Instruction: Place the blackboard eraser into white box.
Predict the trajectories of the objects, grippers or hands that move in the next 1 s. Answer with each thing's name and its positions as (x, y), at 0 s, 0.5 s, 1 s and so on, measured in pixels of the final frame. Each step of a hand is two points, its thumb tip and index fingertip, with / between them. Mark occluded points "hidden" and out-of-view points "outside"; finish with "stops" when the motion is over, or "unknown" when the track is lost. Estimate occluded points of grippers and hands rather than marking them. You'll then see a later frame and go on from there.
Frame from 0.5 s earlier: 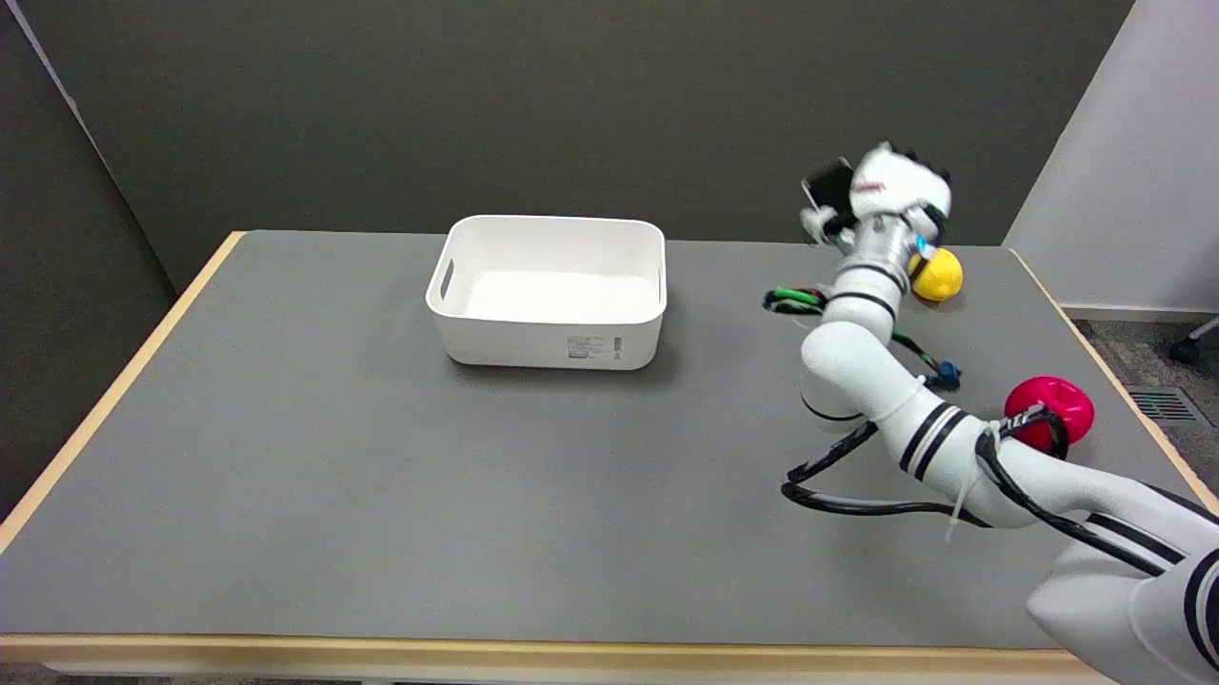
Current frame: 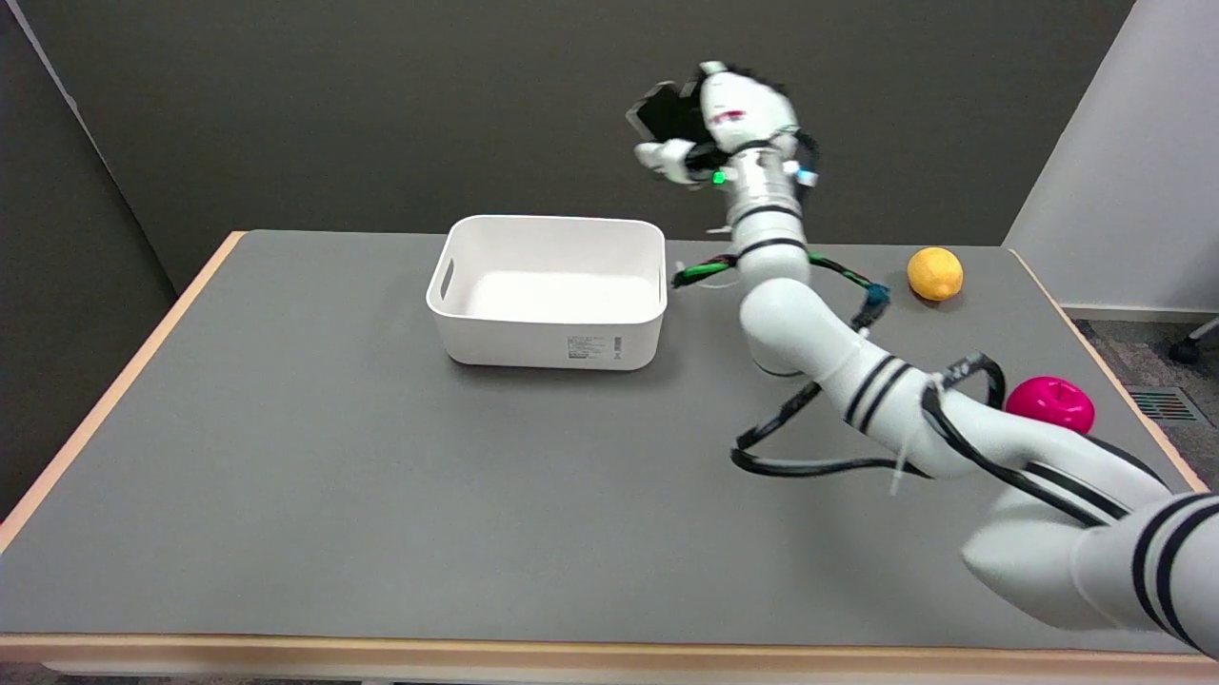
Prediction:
black blackboard eraser: (668, 120) (554, 186) (531, 310)
white five-fingered robot hand: (640, 148)/(676, 88) (535, 213)/(568, 154) (522, 228)/(549, 148)

